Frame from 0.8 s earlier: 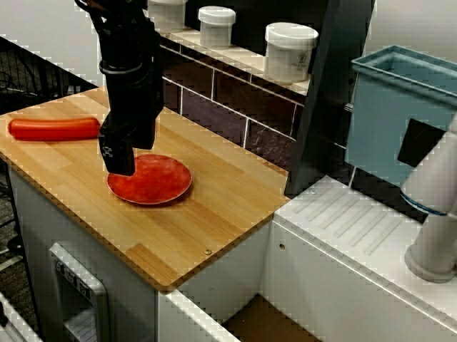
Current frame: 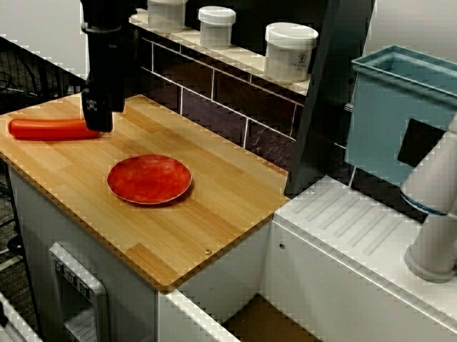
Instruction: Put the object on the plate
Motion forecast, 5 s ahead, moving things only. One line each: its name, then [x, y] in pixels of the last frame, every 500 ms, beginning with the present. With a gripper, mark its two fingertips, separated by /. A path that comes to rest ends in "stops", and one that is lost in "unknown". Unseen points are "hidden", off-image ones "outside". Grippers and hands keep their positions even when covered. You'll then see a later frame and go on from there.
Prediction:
red sausage: [54, 129] [54, 129] [54, 129] [55, 128] [60, 123] [94, 106] [146, 118] [147, 151] [147, 161] [139, 172] [138, 175]
black robot gripper: [101, 130]/[116, 110] [64, 132]/[75, 110] [45, 135]/[54, 114] [52, 141]/[58, 123] [60, 138]/[64, 124] [91, 122]/[96, 108] [143, 136]/[148, 120] [142, 170]/[148, 154] [141, 180]/[148, 164] [140, 186]/[150, 162] [133, 175]/[144, 150]

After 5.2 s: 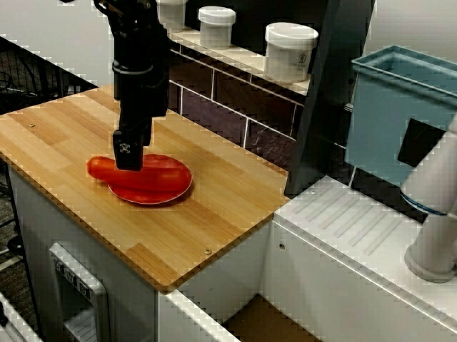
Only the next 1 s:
black robot gripper: [129, 169]/[141, 145] [126, 161]/[139, 138] [123, 153]/[137, 131]

